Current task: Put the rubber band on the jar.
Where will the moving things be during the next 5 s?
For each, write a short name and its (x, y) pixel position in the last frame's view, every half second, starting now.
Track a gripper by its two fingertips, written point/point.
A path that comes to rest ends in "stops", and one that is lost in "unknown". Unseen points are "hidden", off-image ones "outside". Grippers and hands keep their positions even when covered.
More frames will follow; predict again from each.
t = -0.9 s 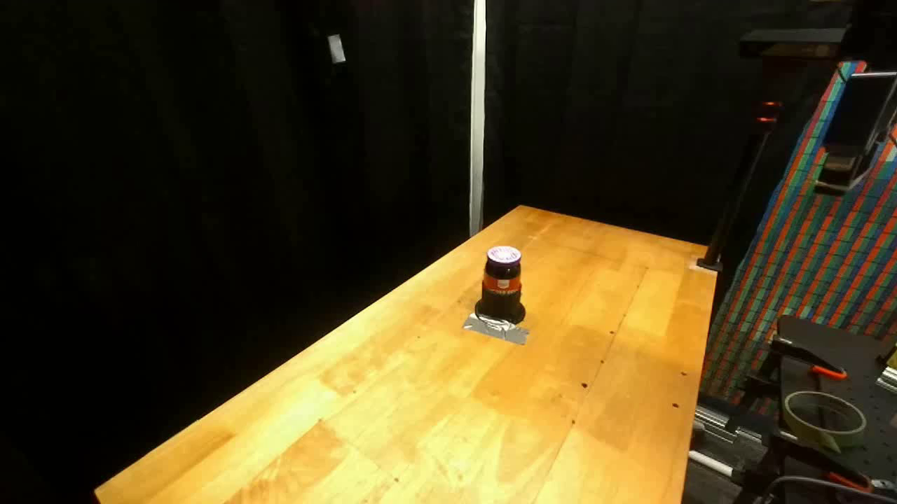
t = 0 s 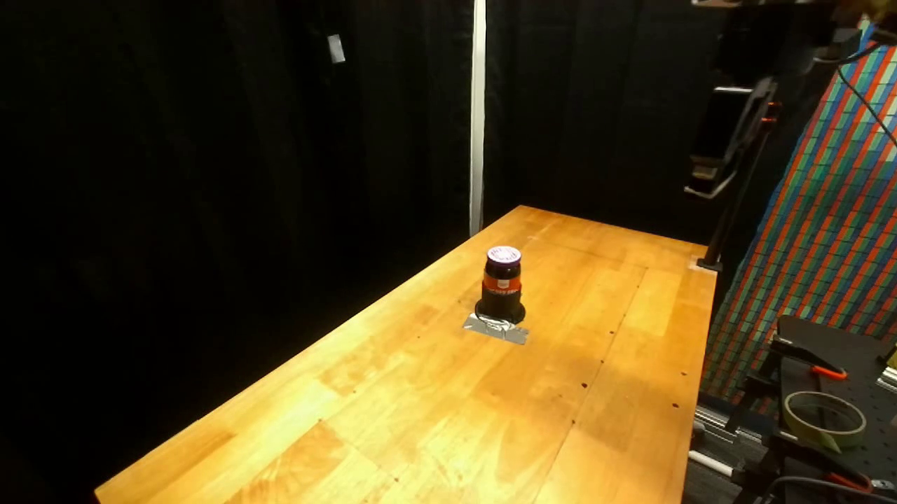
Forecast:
thin rubber band: (698, 192) (625, 206) (553, 221) (495, 235) (496, 248) (498, 258) (500, 258) (499, 259) (499, 258) (505, 262) (516, 269)
gripper: (715, 179)/(695, 198) (571, 201)/(543, 219) (522, 218)/(490, 230) (511, 231)/(479, 243) (513, 248)/(480, 260) (516, 256)/(483, 267) (517, 256)/(483, 265) (517, 258)/(482, 267) (517, 254)/(480, 261) (517, 267)/(480, 274) (530, 268)/(494, 277)

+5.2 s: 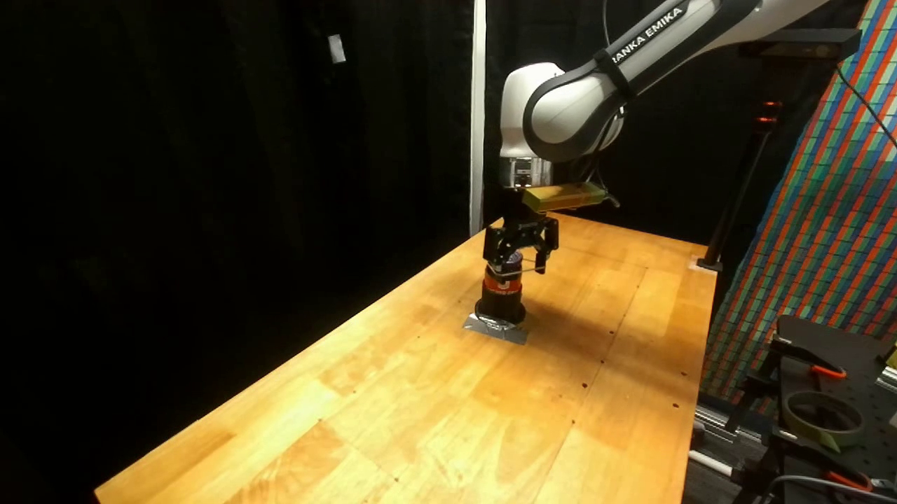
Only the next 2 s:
thin rubber band: (520, 272) (514, 279) (505, 270) stops
gripper: (538, 273)/(502, 282) (534, 287)/(514, 291) (520, 279)/(520, 279) (520, 245)/(520, 245) (523, 255)/(514, 255)

